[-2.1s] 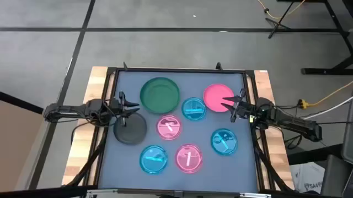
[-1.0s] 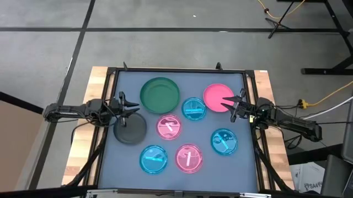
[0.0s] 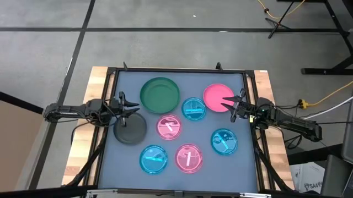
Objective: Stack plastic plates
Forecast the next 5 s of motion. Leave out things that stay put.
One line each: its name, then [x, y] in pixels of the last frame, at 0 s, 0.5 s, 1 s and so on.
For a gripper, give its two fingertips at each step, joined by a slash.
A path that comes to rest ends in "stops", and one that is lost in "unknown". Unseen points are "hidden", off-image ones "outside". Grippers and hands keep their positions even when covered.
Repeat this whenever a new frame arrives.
robot's right gripper: [221, 103]/[223, 99] [221, 102]/[223, 97] [222, 100]/[224, 96] [227, 89]/[230, 85] [227, 82]/[229, 78] [224, 79]/[226, 74] [225, 82]/[227, 78] [225, 85]/[227, 82] [225, 89]/[226, 85] [225, 91]/[226, 88] [225, 89]/[225, 89]

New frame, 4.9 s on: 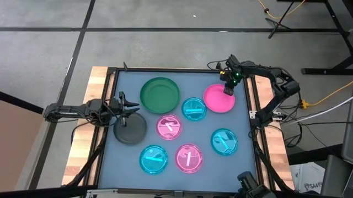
opaque pink plate: [219, 98] [220, 99] [217, 98] [215, 92] [211, 88] [200, 87] [183, 88] [170, 88] [162, 90] stops
robot's right gripper: [225, 89]/[225, 89] [224, 89]/[225, 89] [221, 86]/[221, 86] [219, 79]/[219, 79] [216, 75]/[216, 75] [205, 75]/[205, 75] [187, 72]/[187, 72] [177, 74]/[177, 74] [169, 77]/[169, 77] [170, 79]/[170, 79] [171, 79]/[171, 79]

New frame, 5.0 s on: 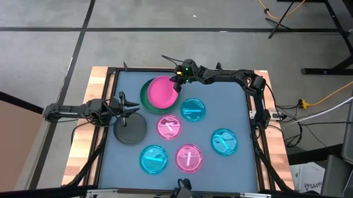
robot's left gripper: [139, 105]/[140, 108] [139, 105]/[140, 108] [139, 105]/[140, 108] [139, 105]/[140, 108] [139, 105]/[140, 108] [139, 105]/[140, 108] [138, 101]/[139, 104] [137, 96]/[137, 98] [144, 96]/[145, 99] [140, 104]/[141, 107] [134, 108]/[135, 111]
robot's right gripper: [171, 79]/[171, 79] [171, 79]/[171, 79] [171, 79]/[171, 79] [170, 80]/[171, 79] [170, 80]/[170, 79] [169, 82]/[170, 80] [173, 82]/[173, 80] [192, 78]/[192, 75] [206, 86]/[207, 84] [208, 94]/[208, 92] [207, 95]/[207, 93]

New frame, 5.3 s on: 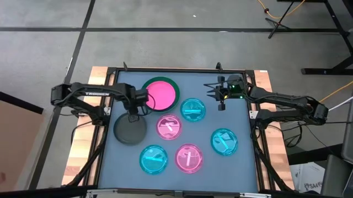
dark grey plate: [130, 128] [130, 128] [132, 128] [135, 129] [139, 129] [143, 130] [153, 124] [162, 105] [164, 97] [162, 94] [161, 95]
robot's left gripper: [134, 110]/[135, 113] [135, 112]/[136, 115] [135, 113]/[136, 116] [135, 114]/[135, 115] [137, 114]/[137, 114] [141, 113]/[141, 113] [148, 111]/[148, 111] [155, 92]/[155, 92] [149, 84]/[150, 84] [150, 89]/[150, 89] [147, 88]/[148, 89]

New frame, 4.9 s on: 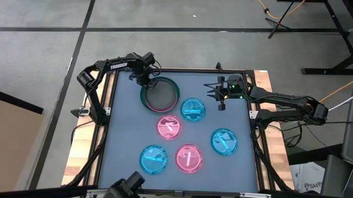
robot's left gripper: [148, 88]/[148, 89] [147, 89]/[149, 90] [147, 87]/[150, 88] [148, 84]/[151, 85] [160, 98]/[162, 100] [165, 115]/[166, 118] [170, 121]/[170, 124] stops
robot's right gripper: [207, 95]/[207, 93] [207, 95]/[207, 93] [207, 95]/[207, 93] [208, 94]/[208, 92] [209, 92]/[209, 89] [207, 92]/[208, 86] [203, 96]/[205, 91] [202, 103]/[204, 98] [202, 106]/[204, 101] stops

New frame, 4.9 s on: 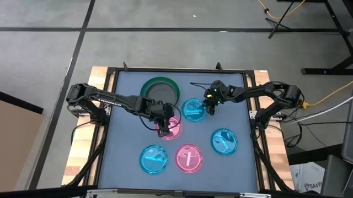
robot's left gripper: [170, 121]/[170, 124] [170, 118]/[170, 121] [170, 114]/[171, 118] [176, 107]/[177, 110] [179, 99]/[181, 102] [182, 98]/[184, 101] [182, 98]/[184, 100] [182, 99]/[184, 102] [183, 100]/[184, 101] stops
robot's right gripper: [202, 106]/[202, 103] [202, 103]/[202, 103] [202, 103]/[202, 103] [198, 100]/[198, 100] [196, 96]/[196, 96] [195, 96]/[195, 96] stops

